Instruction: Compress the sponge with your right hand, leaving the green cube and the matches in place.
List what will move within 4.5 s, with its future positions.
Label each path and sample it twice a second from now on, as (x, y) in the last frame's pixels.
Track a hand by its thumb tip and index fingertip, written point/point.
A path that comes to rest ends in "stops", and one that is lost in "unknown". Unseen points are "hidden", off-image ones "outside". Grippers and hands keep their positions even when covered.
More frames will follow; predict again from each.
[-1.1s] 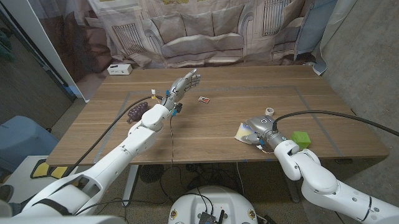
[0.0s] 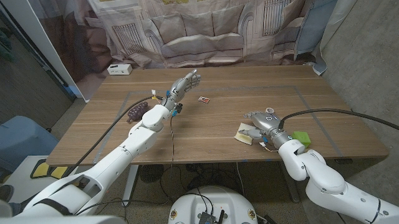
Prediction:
right robot hand: (239, 131)/(244, 115) (238, 125)/(244, 110) (236, 119)/(244, 104) (235, 112)/(243, 98) (236, 104)/(244, 92) (240, 94)/(244, 87) (246, 85)/(247, 81) (249, 77)/(247, 77) (251, 72)/(246, 75) (255, 71)/(247, 75)

